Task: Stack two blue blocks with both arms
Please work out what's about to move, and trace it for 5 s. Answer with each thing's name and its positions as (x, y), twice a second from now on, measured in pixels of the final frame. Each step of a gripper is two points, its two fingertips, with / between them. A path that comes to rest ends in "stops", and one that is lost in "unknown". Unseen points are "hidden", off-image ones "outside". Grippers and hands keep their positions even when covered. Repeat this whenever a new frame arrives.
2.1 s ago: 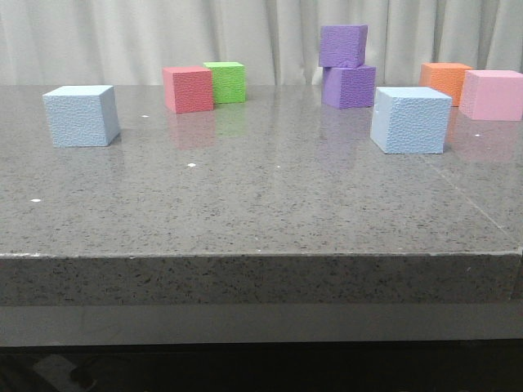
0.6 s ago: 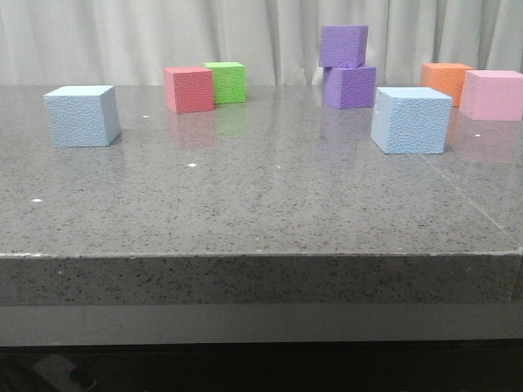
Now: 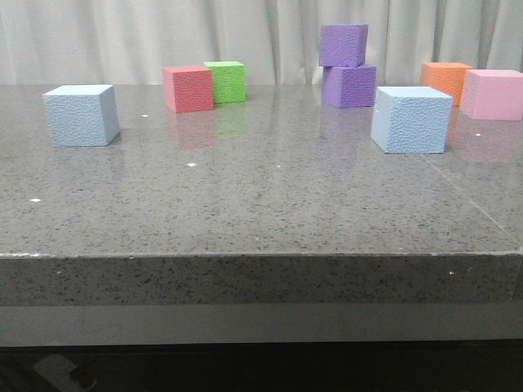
light blue foam block: (410, 119) (410, 119) (410, 119) (410, 119) (410, 119) (409, 118) (402, 113) (344, 77) (290, 107) (290, 113) (289, 119)
robot's right gripper: outside outside outside (432, 24)/(496, 23) (393, 75)/(447, 76) (375, 118)/(419, 119) (372, 114)/(416, 115) (308, 71)/(353, 74) (262, 102)/(306, 104) (258, 110)/(310, 112) (290, 13)/(351, 11)

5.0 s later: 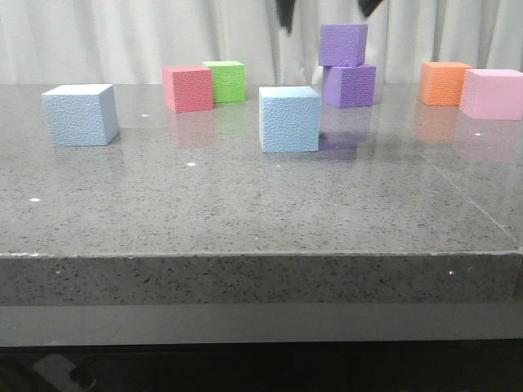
light blue foam block: (82, 115) (82, 115) (82, 115) (82, 115) (82, 115) (82, 115) (95, 95) (171, 42) (257, 24) (280, 50) (287, 65)
robot's left gripper: outside outside outside outside (36, 64)/(94, 63) (61, 107)/(114, 105) (69, 120)/(107, 119) (159, 42)/(197, 41) (246, 14)/(291, 12) (260, 51)/(304, 47) (257, 66)/(312, 62)
robot's right gripper: (291, 9)/(353, 6) outside outside stops

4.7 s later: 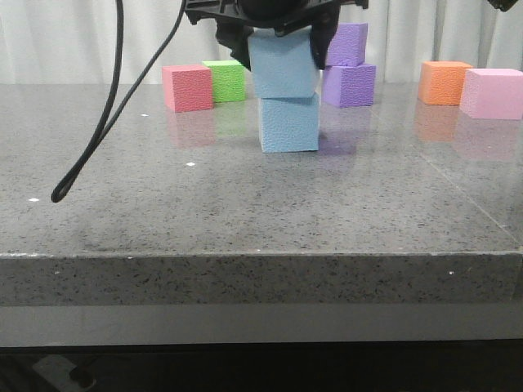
robot's left gripper: (261, 65)/(307, 62) (257, 52)/(314, 47) outside outside outside outside outside outside outside outside outside

